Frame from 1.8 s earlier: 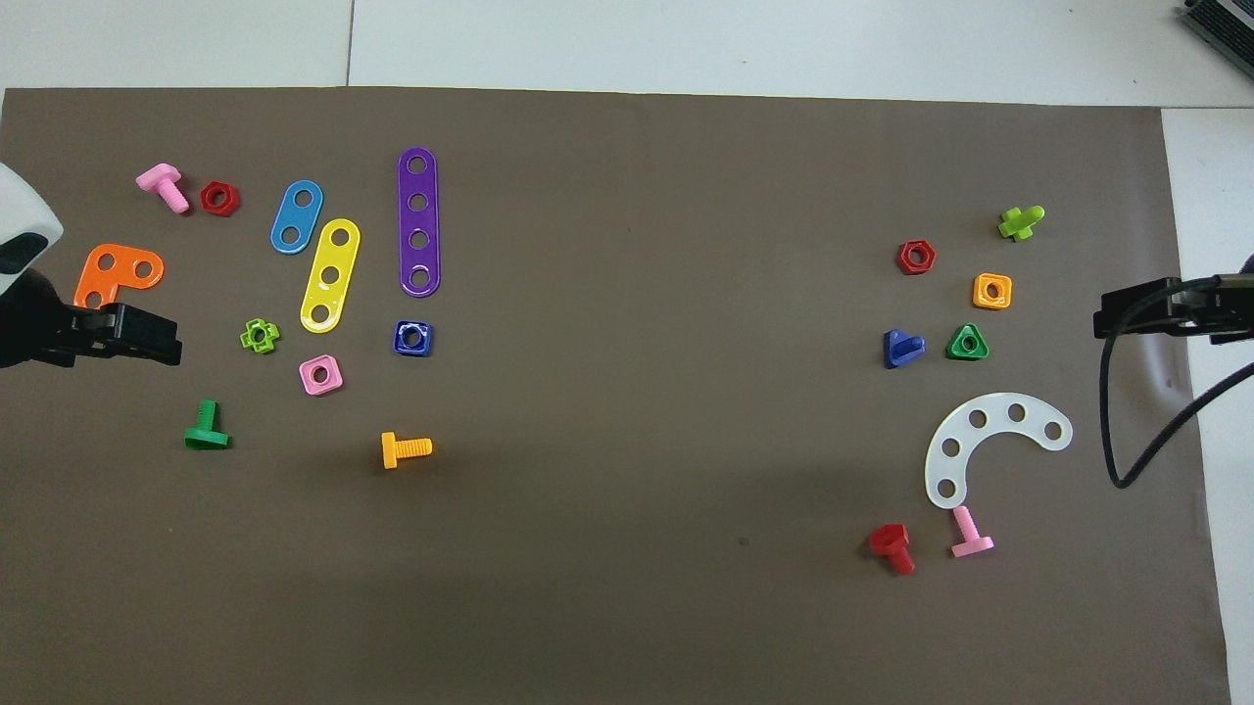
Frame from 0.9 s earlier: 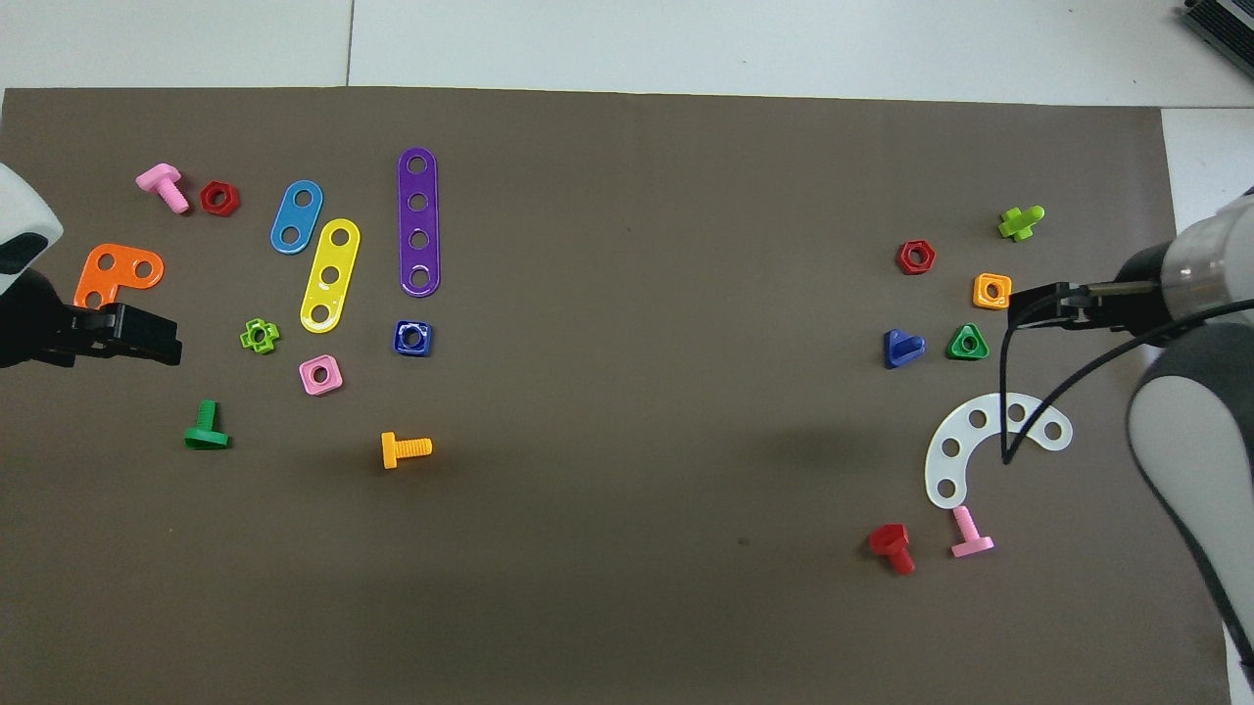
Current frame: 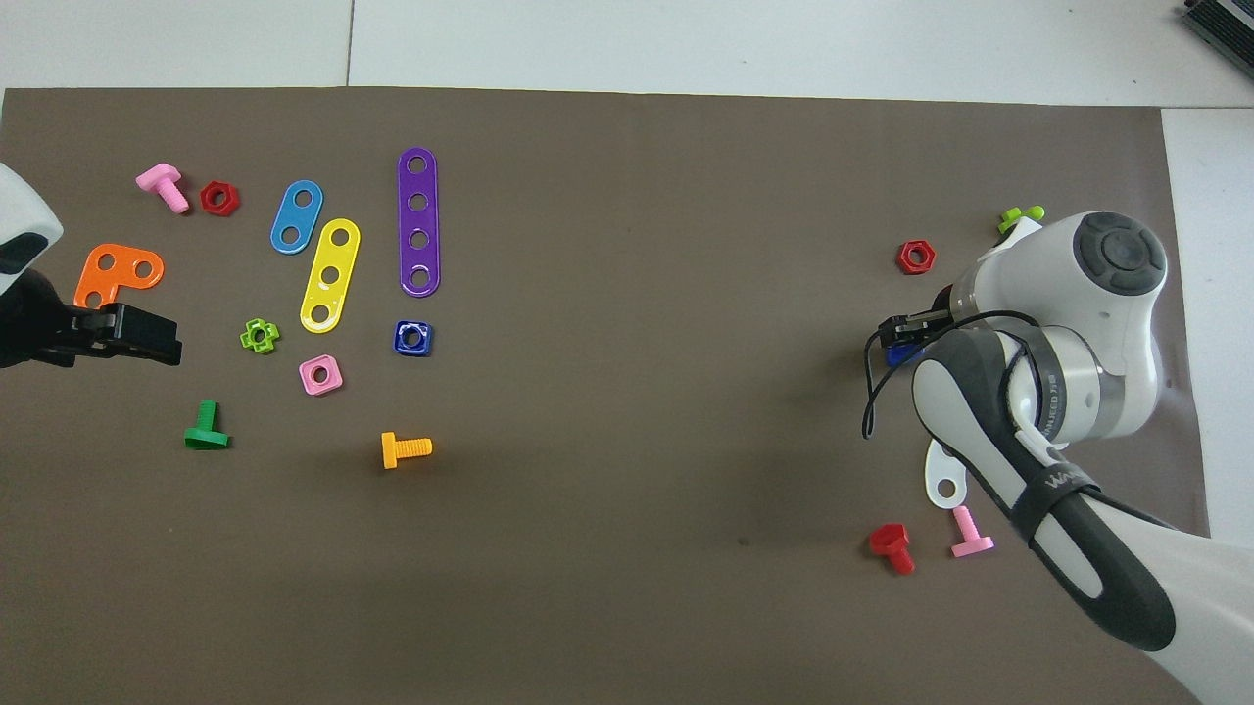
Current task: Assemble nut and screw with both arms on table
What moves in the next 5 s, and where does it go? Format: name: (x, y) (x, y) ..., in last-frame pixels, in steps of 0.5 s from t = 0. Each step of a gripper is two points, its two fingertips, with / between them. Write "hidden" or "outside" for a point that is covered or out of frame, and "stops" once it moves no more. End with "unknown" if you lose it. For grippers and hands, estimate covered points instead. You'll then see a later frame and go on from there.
blue triangular-head screw: (903, 349) (903, 349) (904, 347) (907, 336) (843, 304) hidden hidden hidden hidden (621, 360) (621, 360)
robot's left gripper: (167, 351)/(66, 354) (167, 351)/(66, 354) (167, 351)/(66, 354) (167, 351)/(66, 354) (167, 351)/(66, 354) (167, 351)/(66, 354) (167, 351)/(66, 354) (167, 351)/(66, 354) (167, 351)/(66, 354) (176, 351)/(75, 353) (223, 331)/(124, 326)
robot's right gripper: (941, 332)/(892, 339) (930, 339)/(892, 345) (918, 342)/(901, 345) (921, 327)/(907, 328) (868, 284)/(852, 283) (720, 326)/(705, 323) (656, 355)/(642, 351) (635, 360)/(621, 356) (664, 362)/(606, 343) (782, 299)/(706, 278) (953, 266)/(866, 252)

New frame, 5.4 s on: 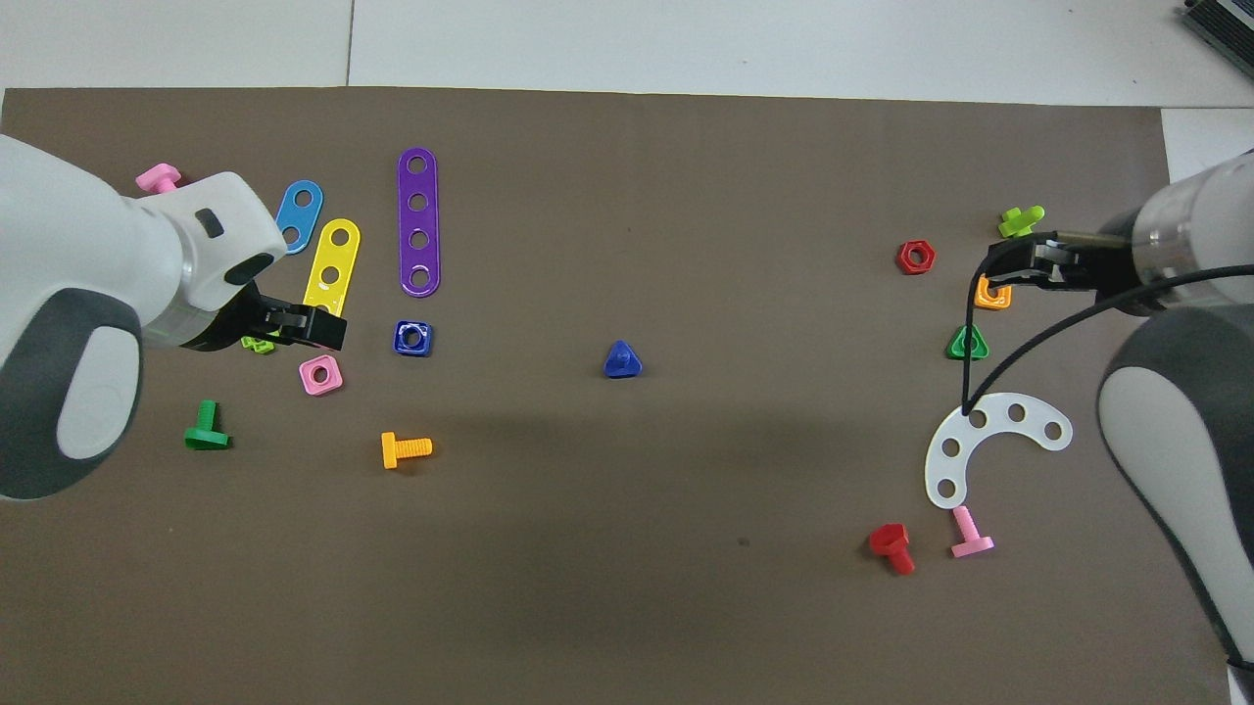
blue square nut: (413, 339) (413, 339) (413, 339) (413, 339) (413, 339) (413, 339) (409, 341) (406, 337) (417, 322) (507, 317) (589, 326)
robot's left gripper: (328, 335)/(242, 321) (410, 315)/(338, 301) (437, 332)/(375, 329) (439, 333)/(380, 332) (442, 330)/(387, 329) (432, 332)/(382, 329) (425, 331)/(384, 328) (421, 331)/(388, 329) (429, 312)/(395, 310) (525, 306)/(490, 308) (606, 312)/(570, 315)
robot's right gripper: (1099, 294)/(999, 279) (1243, 346)/(1132, 332) (1230, 344)/(1119, 333) (1229, 344)/(1118, 333) (1208, 343)/(1098, 335) (1216, 344)/(1106, 335) stops

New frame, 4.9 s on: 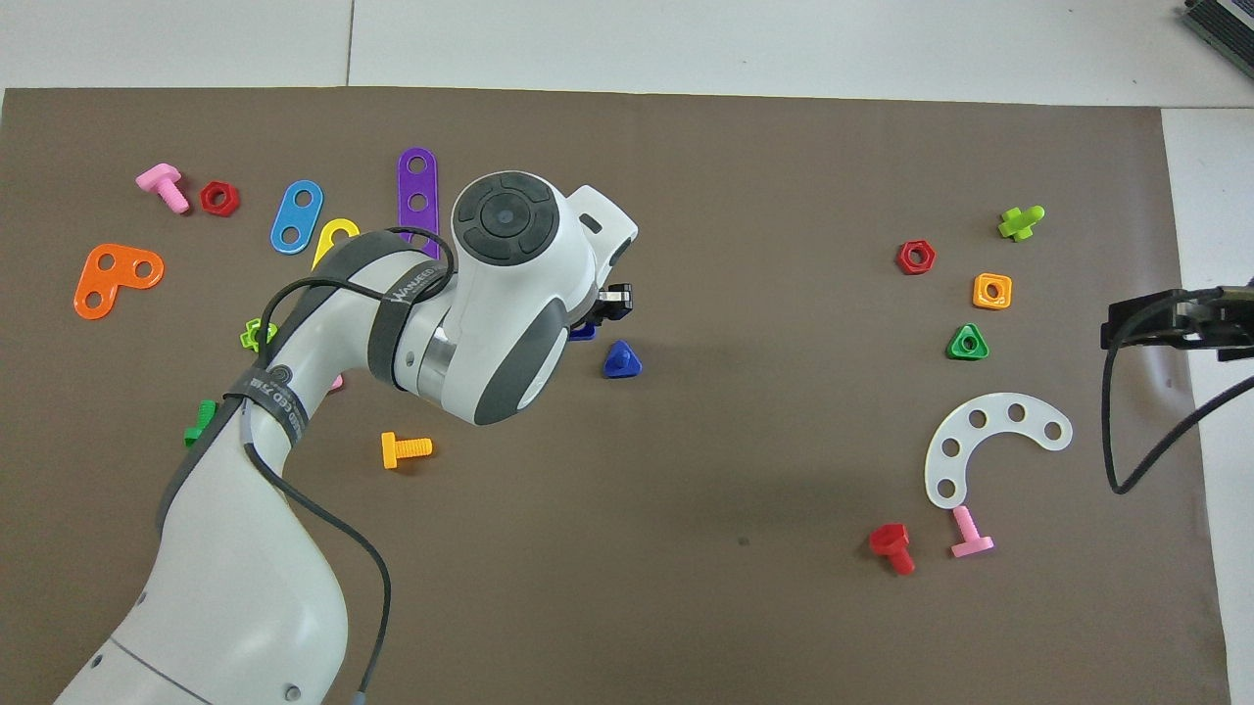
blue square nut: (580, 325) (619, 331) hidden hidden hidden hidden hidden (621, 360) stops
robot's left gripper: (594, 313)/(558, 315) (631, 320)/(595, 322) (634, 328)/(598, 330) (640, 342)/(605, 344) (636, 348)/(602, 350) (638, 351)/(603, 353) (647, 348)/(594, 350) (647, 338)/(585, 342) (526, 257)/(455, 269) (285, 258)/(187, 271) (176, 301)/(67, 316)

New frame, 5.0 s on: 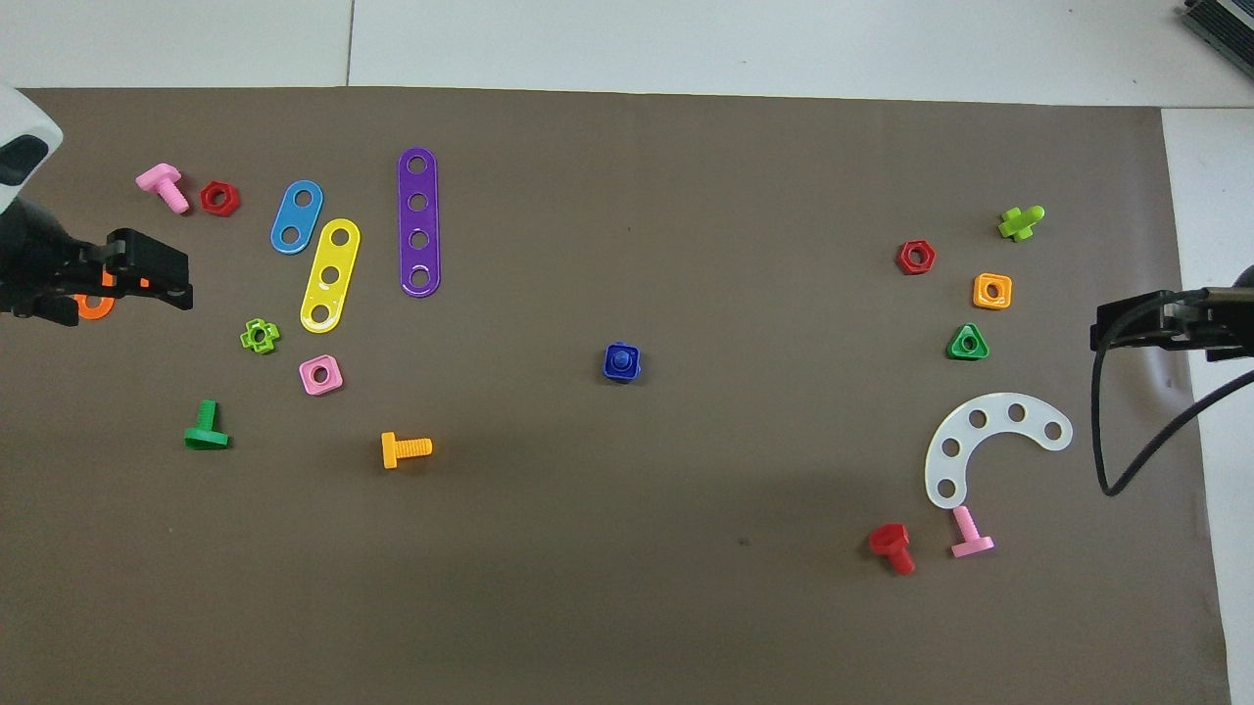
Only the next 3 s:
robot's left gripper: (180, 293)/(72, 310) (159, 358)/(46, 370) (135, 324)/(21, 326) (107, 316)/outside (85, 282)/outside (125, 326)/(16, 330) (156, 319)/(47, 321)

